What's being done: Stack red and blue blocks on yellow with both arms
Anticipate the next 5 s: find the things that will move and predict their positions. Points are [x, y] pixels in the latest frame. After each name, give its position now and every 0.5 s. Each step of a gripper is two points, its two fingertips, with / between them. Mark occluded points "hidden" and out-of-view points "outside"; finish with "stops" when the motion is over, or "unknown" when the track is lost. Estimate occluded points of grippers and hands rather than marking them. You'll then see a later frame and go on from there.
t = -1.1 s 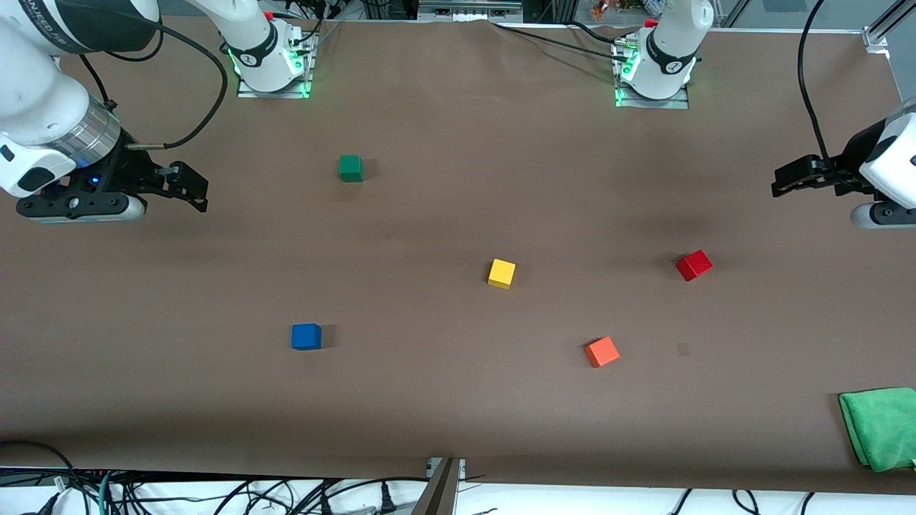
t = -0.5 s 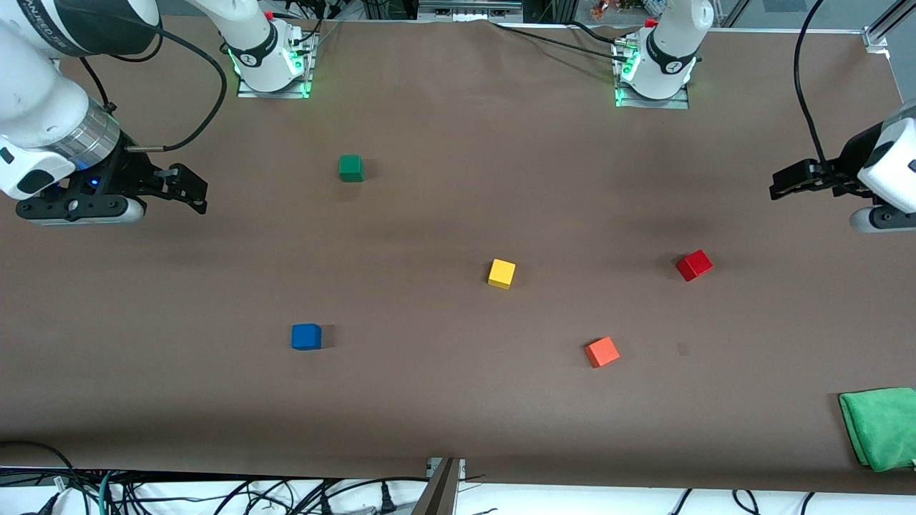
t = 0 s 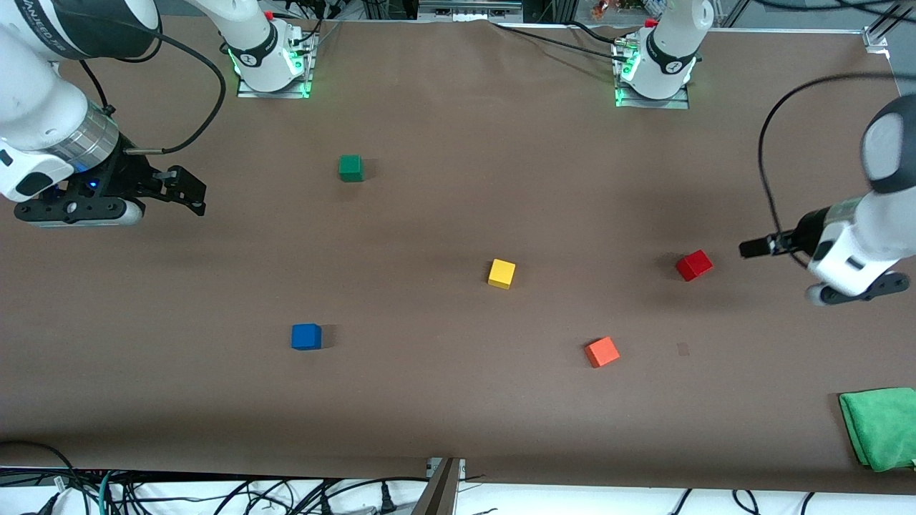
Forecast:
red block: [694, 265] [694, 265] [694, 265] [694, 265] [683, 268] [627, 269] [542, 241] [506, 251] [504, 260] [502, 263] hidden
blue block: [306, 336] [306, 336] [306, 336] [306, 336] [306, 336] [306, 336] [302, 334] [295, 323] [297, 310] [339, 303] [361, 301]
robot's left gripper: [743, 250]/[791, 241] [704, 273]/[742, 261] [689, 271]/[722, 256] [682, 269]/[712, 254] [683, 271]/[701, 261] [620, 268]/[643, 263] [510, 233]/[535, 236] [492, 248]/[514, 253] [490, 254]/[513, 259] [488, 257]/[515, 263] [508, 285]/[552, 291]
robot's right gripper: [145, 213]/[199, 212] [144, 227]/[199, 226] [165, 252]/[218, 251] [209, 281]/[256, 279] [261, 322]/[302, 318] [280, 341]/[318, 338] [292, 343]/[314, 341] [279, 330]/[303, 328] [282, 314]/[308, 314] [329, 306]/[354, 309] [349, 303]/[374, 309]

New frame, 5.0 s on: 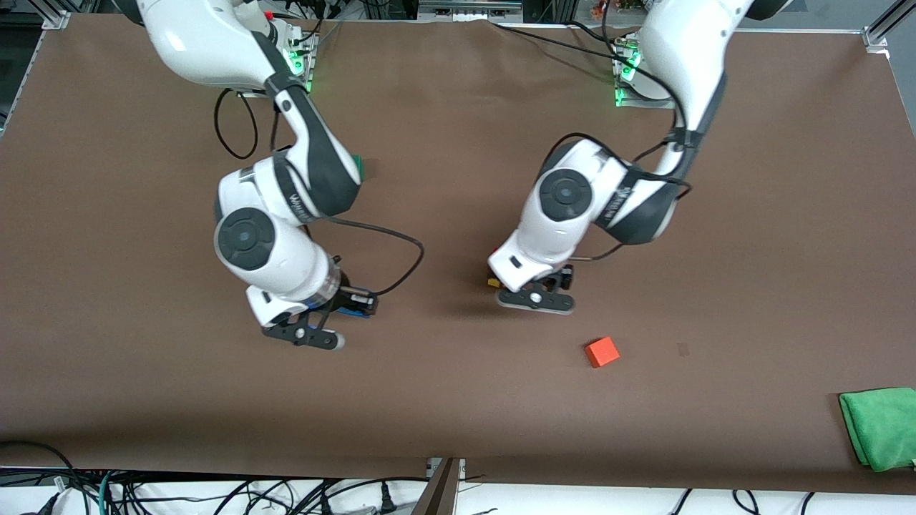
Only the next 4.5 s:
blue block: [353, 303] [446, 272] [485, 257] [500, 253] stops
robot's left gripper: [503, 283]/[546, 289] [589, 272]/[640, 274] [732, 228]/[790, 228] [753, 198]/[814, 198] stops
robot's right gripper: [344, 305]/[369, 310] [439, 268]/[461, 278] [487, 249]/[508, 259] [490, 247]/[511, 257] [489, 251]/[510, 261] [483, 252]/[517, 268] [451, 260]/[490, 281] [289, 266]/[335, 283] [158, 204]/[207, 213] [133, 185]/[184, 187]

